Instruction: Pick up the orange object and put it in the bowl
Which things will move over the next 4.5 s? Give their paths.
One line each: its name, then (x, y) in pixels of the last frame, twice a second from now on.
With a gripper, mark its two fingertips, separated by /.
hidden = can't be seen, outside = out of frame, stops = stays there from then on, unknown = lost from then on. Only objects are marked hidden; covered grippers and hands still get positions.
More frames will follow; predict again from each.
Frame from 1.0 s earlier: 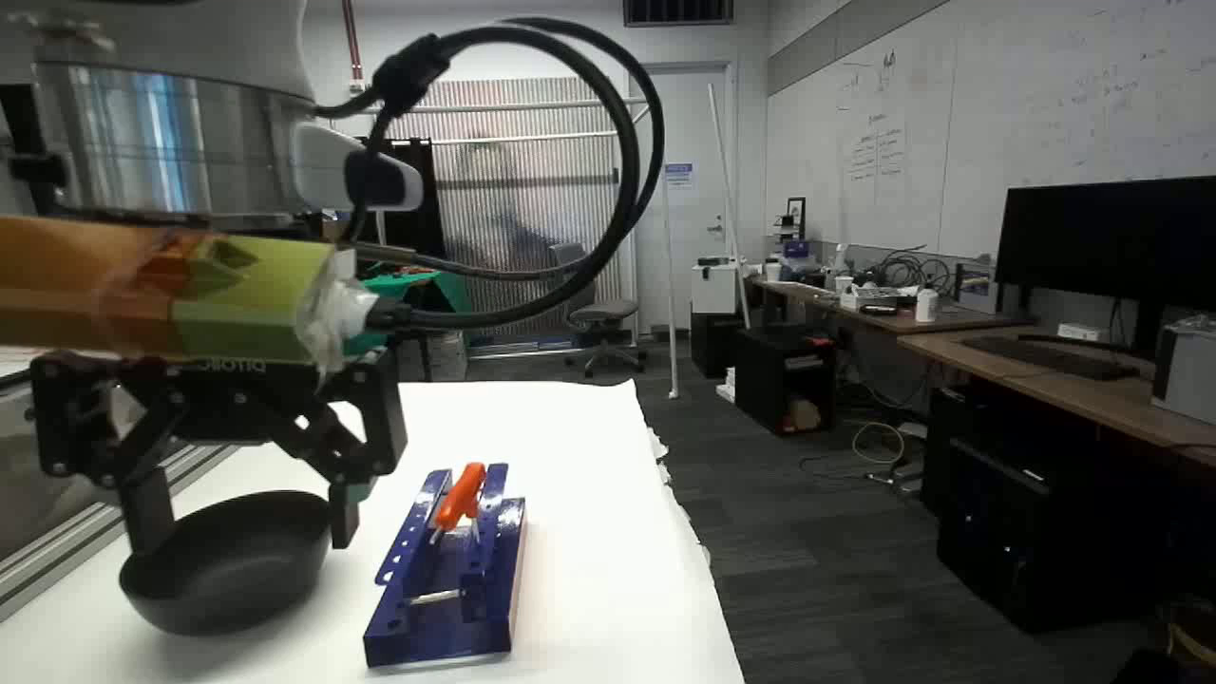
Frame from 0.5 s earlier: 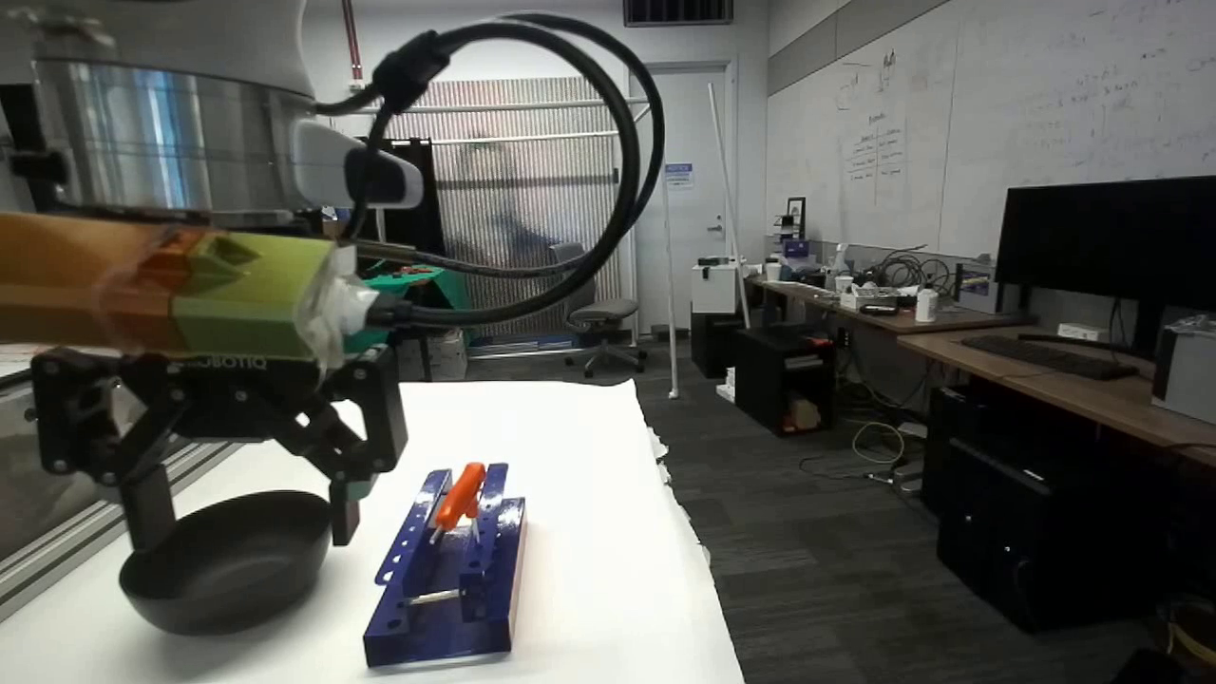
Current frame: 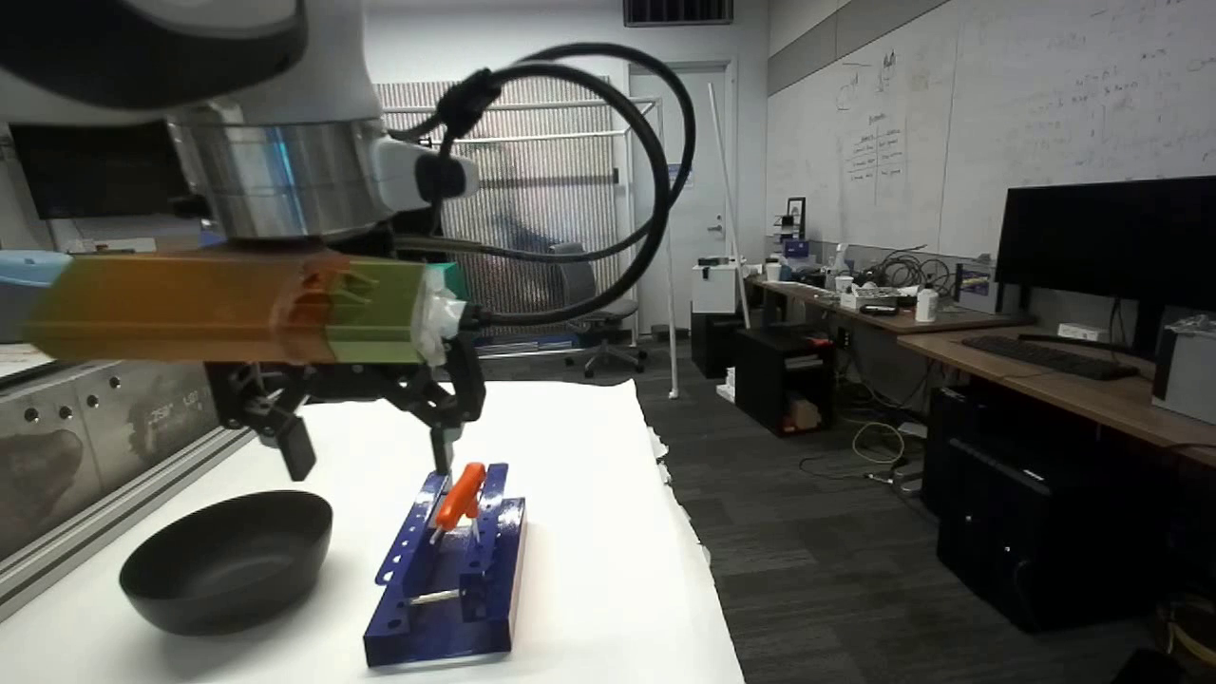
orange-handled screwdriver: (456, 503) (456, 503) (470, 503) (461, 486) (369, 433) (276, 380) (257, 433) (244, 494) (231, 552) (224, 589)
gripper: (437, 468)/(306, 474) (531, 481)/(426, 483) (532, 508)/(462, 508) (501, 523)/(479, 523) (463, 464)/(439, 466) (297, 373)/(270, 369) (235, 435)/(211, 422) (243, 509)/(220, 499) (245, 550)/(223, 543) (285, 553)/(216, 531)

